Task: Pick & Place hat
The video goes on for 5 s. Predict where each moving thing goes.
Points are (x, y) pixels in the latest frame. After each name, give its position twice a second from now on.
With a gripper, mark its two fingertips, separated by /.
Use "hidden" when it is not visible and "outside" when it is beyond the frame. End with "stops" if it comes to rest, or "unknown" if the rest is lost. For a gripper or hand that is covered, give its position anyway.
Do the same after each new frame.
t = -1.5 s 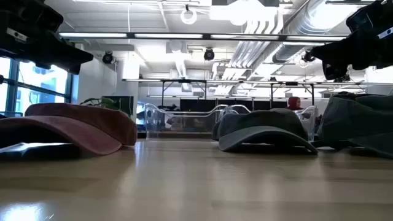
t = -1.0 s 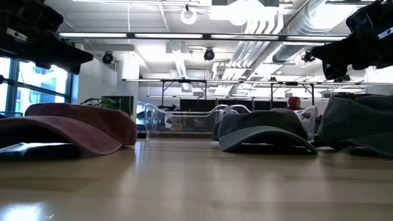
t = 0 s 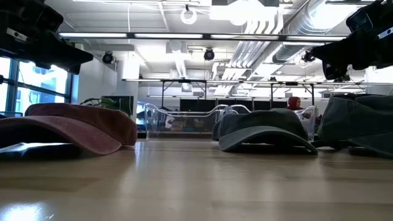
dark gray baseball cap: (264, 131) (264, 131) (264, 131) (264, 131) (264, 131) (264, 131) (266, 132) (255, 133) (255, 133) (257, 133) (246, 110)
robot's left gripper: (90, 59)/(90, 59) (92, 55)/(92, 55) (94, 49)/(94, 49) (98, 52)/(98, 52) (103, 48)/(103, 48) (105, 52)/(105, 52) (102, 48)/(102, 48) (101, 47)/(101, 47) (110, 59)/(110, 59) (117, 64)/(117, 64) (117, 64)/(117, 64)
robot's right gripper: (312, 54)/(312, 54) (312, 54)/(312, 54) (311, 50)/(311, 50) outside (265, 63)/(267, 67) (260, 98)/(263, 101) (270, 133)/(274, 133) (243, 101)/(243, 101) (239, 99)/(238, 103) (247, 129)/(243, 134) (238, 64)/(236, 67)

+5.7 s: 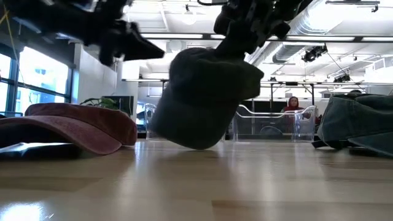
dark gray baseball cap: (205, 96) (216, 76) (218, 68) (216, 80) (214, 94) (212, 104) stops
robot's left gripper: (167, 54)/(166, 55) (157, 69)/(157, 74) (142, 64)/(143, 66) (140, 65)/(141, 68) (145, 63)/(146, 65) (153, 73)/(155, 74) (170, 85)/(173, 86) (191, 92)/(191, 92) (202, 87)/(202, 87) (186, 68)/(186, 68) (132, 58)/(132, 58)
robot's right gripper: (215, 54)/(214, 56) (208, 43)/(208, 45) (211, 30)/(212, 31) (205, 61)/(206, 62) (212, 57)/(213, 59) (209, 74)/(211, 76) (211, 57)/(216, 66) (232, 77)/(237, 79) (228, 84)/(229, 85) (249, 62)/(250, 62) (253, 47)/(252, 49)

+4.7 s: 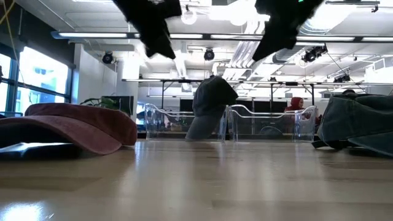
maroon baseball cap: (65, 129) (65, 129) (68, 129) (72, 129) (76, 130) (78, 130) (80, 132) (93, 129) (113, 93) (132, 56) (157, 59)
robot's left gripper: (175, 57)/(175, 57) (93, 71)/(93, 71) (90, 122)/(85, 128) (98, 140)/(96, 142) (131, 63)/(131, 63) (105, 101)/(99, 99) (119, 142)/(113, 146) (131, 117)/(131, 117) (161, 14)/(161, 14) outside outside
robot's right gripper: (254, 60)/(254, 60) (260, 40)/(259, 41) (271, 20)/(271, 21) (265, 33)/(264, 33) (260, 74)/(260, 74) (263, 69)/(262, 69) (258, 56)/(258, 56) (271, 44)/(271, 44) (263, 74)/(263, 75) (239, 20)/(238, 27) (198, 5)/(204, 27)

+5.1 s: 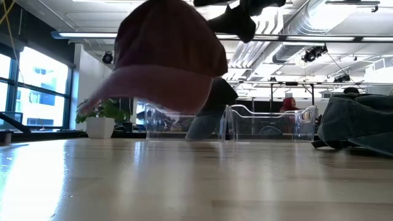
maroon baseball cap: (163, 62) (176, 83) (177, 75) (144, 105) (121, 127) (119, 127) (115, 128) (118, 127) (121, 127) (128, 124) (153, 107)
robot's left gripper: outside (172, 18)/(172, 18) (175, 15)/(175, 15) (159, 35)/(158, 35) (151, 70)/(149, 72) (132, 102)/(132, 102) (128, 61)/(128, 61) (108, 106)/(108, 106) (120, 117)/(120, 117) (113, 71)/(113, 71) (121, 78)/(121, 78)
robot's right gripper: (196, 2)/(200, 26) (192, 9)/(194, 32) (186, 32)/(184, 43) (206, 8)/(206, 8) (213, 71)/(214, 75) (180, 83)/(187, 98) (178, 98)/(187, 115) (172, 90)/(180, 111) (170, 99)/(170, 109) (198, 53)/(198, 53) (195, 101)/(202, 111)

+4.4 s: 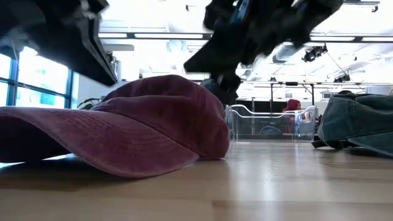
maroon baseball cap: (123, 127) (148, 110) (173, 93) (198, 76) (233, 70) (234, 72) (239, 70) (252, 67) (254, 67) (260, 68) (263, 67)
robot's left gripper: (114, 80)/(114, 80) (119, 77)/(119, 77) (127, 75)/(127, 75) (143, 60)/(143, 61) (153, 35)/(153, 35) (184, 21)/(179, 42) (211, 49)/(208, 74) (219, 57)/(218, 68) (221, 48)/(221, 48) (215, 45)/(215, 45) (220, 28)/(220, 29)
robot's right gripper: (186, 66)/(186, 67) (202, 86)/(206, 95) (176, 120)/(178, 126) outside (221, 17)/(221, 17) (221, 20)/(221, 21) (227, 11)/(226, 12) (233, 1)/(232, 2) (233, 3)/(231, 7) (259, 7)/(253, 17) outside

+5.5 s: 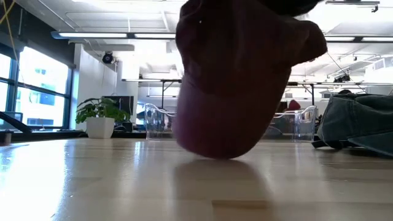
maroon baseball cap: (241, 71) (247, 77) (248, 82) (272, 88) (303, 96) (335, 103) (340, 97) (331, 85) (312, 79) (305, 80) (304, 81)
robot's left gripper: outside outside outside (198, 14)/(194, 20) (248, 46)/(240, 51) (285, 17)/(280, 19) outside outside (282, 14)/(282, 14) (279, 22)/(279, 22) (275, 19)/(275, 19)
robot's right gripper: (271, 15)/(257, 25) outside (233, 0)/(232, 1) outside outside outside outside outside outside (318, 19)/(301, 28) (317, 26)/(314, 27)

